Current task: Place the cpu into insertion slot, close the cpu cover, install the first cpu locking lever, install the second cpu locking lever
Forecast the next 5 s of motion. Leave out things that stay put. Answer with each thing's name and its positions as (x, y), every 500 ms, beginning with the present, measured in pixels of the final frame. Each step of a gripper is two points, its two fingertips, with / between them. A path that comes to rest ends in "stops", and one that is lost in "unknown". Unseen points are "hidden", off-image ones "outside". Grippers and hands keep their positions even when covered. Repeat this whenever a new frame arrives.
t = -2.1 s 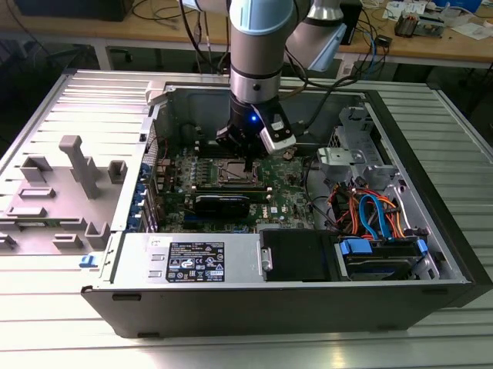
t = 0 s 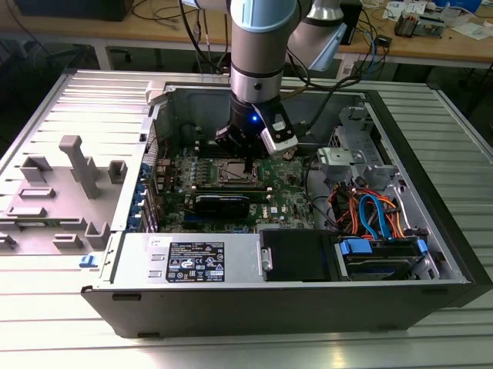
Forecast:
gripper: (248, 170)/(248, 170) (248, 170)/(248, 170) (248, 170)/(248, 170) (248, 169)/(248, 169) (248, 170)/(248, 170) (248, 172)/(248, 172) (245, 175)/(244, 174) (240, 176)/(240, 176) (236, 179)/(236, 179) (234, 181)/(233, 181) (232, 182)/(232, 182)

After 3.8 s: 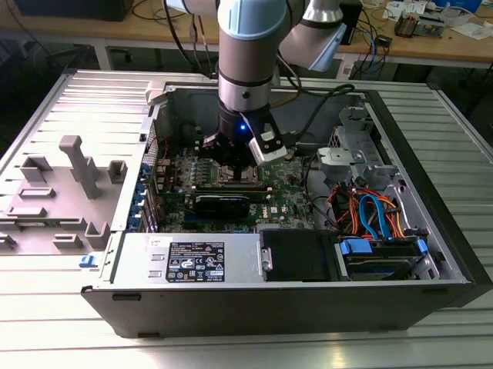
gripper: (237, 178)/(237, 178) (234, 180)/(234, 180) (233, 182)/(232, 182) (232, 182)/(232, 182) (230, 181)/(230, 181) (226, 182)/(225, 182) (223, 181)/(223, 181) (222, 181)/(222, 181) stops

